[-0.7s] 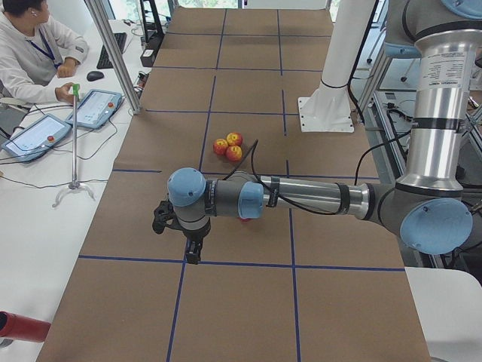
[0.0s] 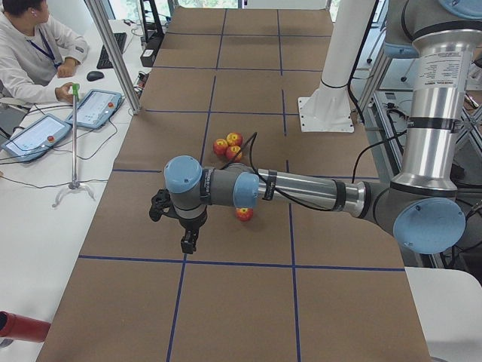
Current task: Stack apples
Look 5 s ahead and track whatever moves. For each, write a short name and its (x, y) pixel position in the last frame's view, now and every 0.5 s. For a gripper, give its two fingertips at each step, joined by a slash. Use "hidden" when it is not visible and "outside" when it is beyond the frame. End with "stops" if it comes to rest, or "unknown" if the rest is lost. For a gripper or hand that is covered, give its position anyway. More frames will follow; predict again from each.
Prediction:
red-yellow apple: (244, 212) (244, 212) (244, 212) (244, 212) (244, 212) (244, 212) (240, 190) (235, 164) (230, 139) stops
robot's left gripper: (193, 249)/(202, 223) (204, 232)/(211, 209) (230, 224)/(233, 204) (243, 218)/(244, 198) (245, 220)/(246, 201) (246, 222)/(247, 204) (244, 209)/(245, 195) (229, 167)/(231, 154) (231, 147)/(233, 136) stops

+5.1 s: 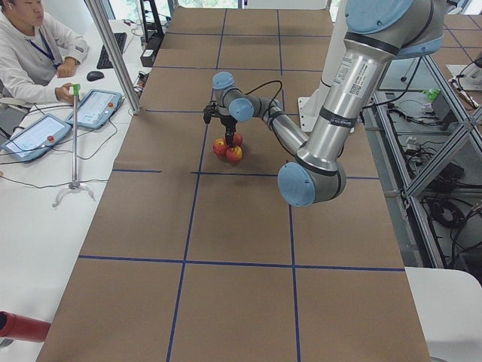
robot's left gripper: (232, 147)/(234, 135) (231, 144)/(234, 129) (218, 145)/(221, 130) (205, 188)/(213, 170) (198, 249)/(205, 223) (195, 259)/(203, 232) (194, 259)/(202, 232) (191, 257)/(200, 230) (191, 251)/(199, 224) stops

